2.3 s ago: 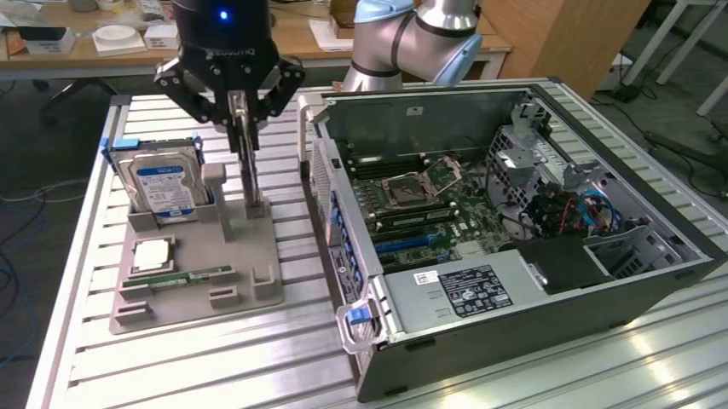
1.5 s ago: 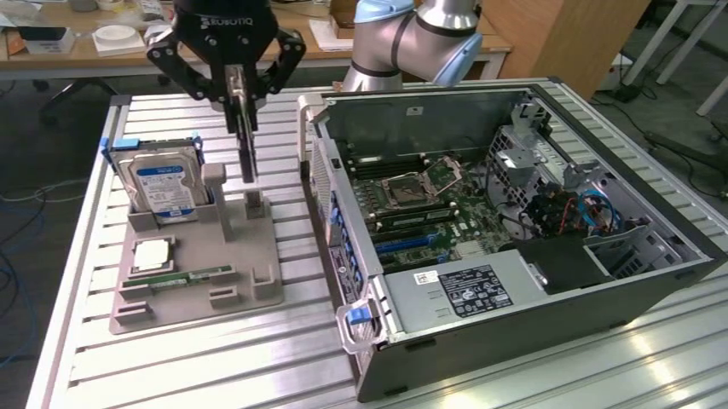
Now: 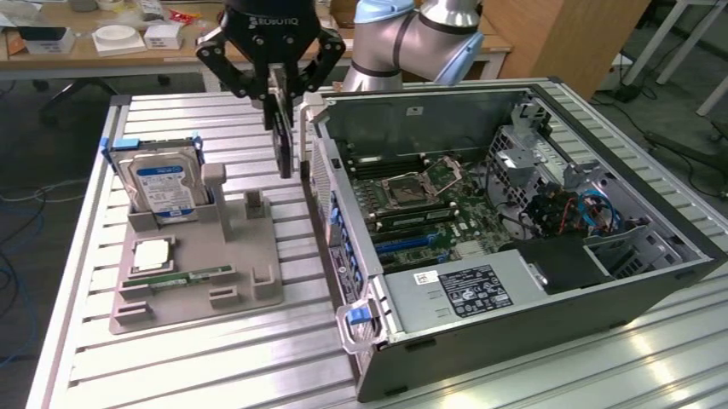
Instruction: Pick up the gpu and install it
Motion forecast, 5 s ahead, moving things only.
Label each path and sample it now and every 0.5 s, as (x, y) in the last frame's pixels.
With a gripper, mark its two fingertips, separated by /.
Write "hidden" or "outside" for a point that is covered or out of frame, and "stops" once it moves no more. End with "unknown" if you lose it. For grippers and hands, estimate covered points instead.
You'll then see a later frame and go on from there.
graphics card: (281, 120) (286, 121) (294, 123) (304, 125) (318, 122) (336, 121) (343, 120) (345, 120) (354, 120) (364, 120) (373, 120)
gripper: (286, 127)/(271, 129) (291, 128)/(276, 129) (295, 129)/(280, 130) (308, 130)/(294, 131) (322, 129)/(308, 130) (339, 128)/(325, 129) (344, 128)/(330, 129) (345, 127)/(331, 128) (346, 128)/(332, 129) (355, 127)/(341, 128) (372, 127)/(359, 128)

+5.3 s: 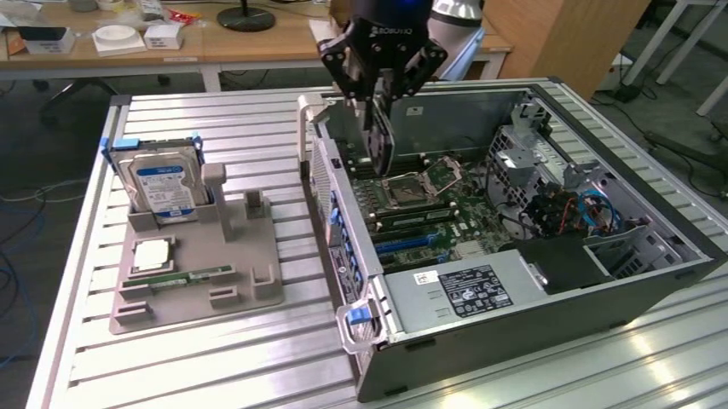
graphics card: (379, 120) (396, 120) (414, 119) (431, 118) (444, 118) (456, 117) (465, 116) (472, 116) stops
gripper: (379, 127)/(366, 128) (397, 126)/(384, 127) (414, 126)/(402, 127) (431, 127)/(419, 128) (446, 128)/(435, 129) (461, 128)/(450, 129) (476, 127)/(465, 128) stops

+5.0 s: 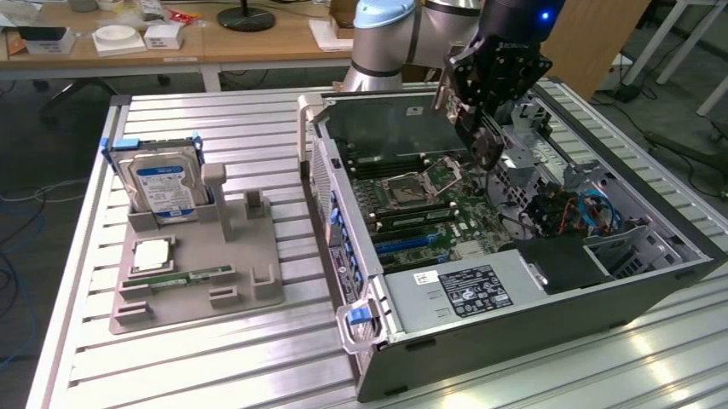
graphics card: (472, 116) (470, 116) (469, 116) (467, 116) (464, 117) (462, 117) (461, 118) (460, 119) stops

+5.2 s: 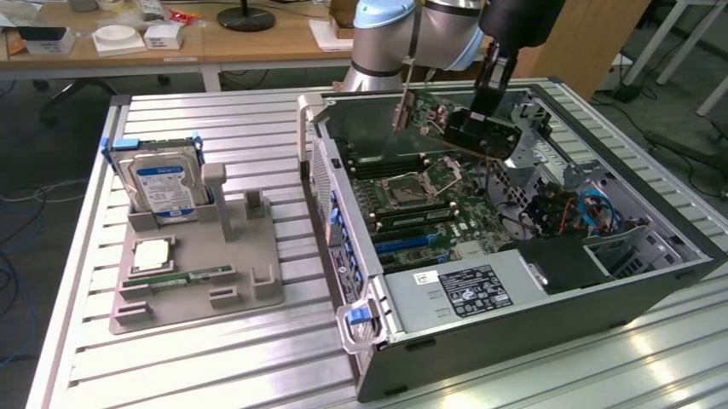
graphics card: (456, 123) (455, 124) (454, 124) (454, 125) (453, 126) (451, 130) (449, 136) (447, 142) (444, 148) (441, 152) (439, 156)
gripper: (472, 126)/(470, 133) (471, 126)/(470, 133) (470, 127)/(471, 134) (469, 127)/(471, 134) (469, 127)/(472, 135) (469, 127)/(473, 135) (471, 128)/(475, 136) (465, 138)/(470, 146) (459, 142)/(464, 150) (452, 146)/(457, 154) (455, 153)/(459, 161)

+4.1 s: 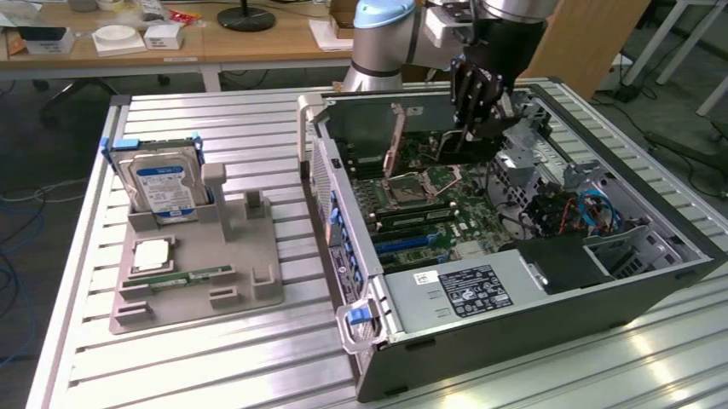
graphics card: (444, 149) (441, 153) (438, 157) (435, 162) (437, 168) (434, 173) (432, 178) (429, 183) (424, 189) (422, 193) (421, 196)
gripper: (457, 143)/(462, 151) (452, 147)/(457, 155) (454, 154)/(459, 162) (449, 158)/(454, 166) (451, 164)/(456, 173) (449, 168)/(454, 177) (446, 173)/(450, 182) (444, 178)/(449, 187) (440, 183)/(445, 192) (437, 188)/(441, 197) (434, 191)/(439, 199)

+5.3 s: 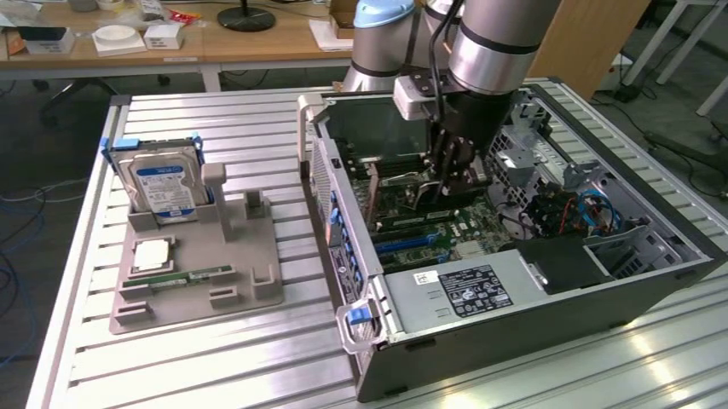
graphics card: (420, 198) (417, 201) (414, 205) (412, 209) (410, 212) (409, 214) (407, 217) (407, 220) (406, 223) stops
gripper: (435, 193)/(439, 202) (431, 198)/(436, 207) (428, 202)/(433, 211) (426, 205)/(430, 214) (425, 208)/(429, 217) (423, 210)/(427, 219) (422, 212)/(426, 221) (419, 215)/(424, 224) (418, 219)/(422, 228) stops

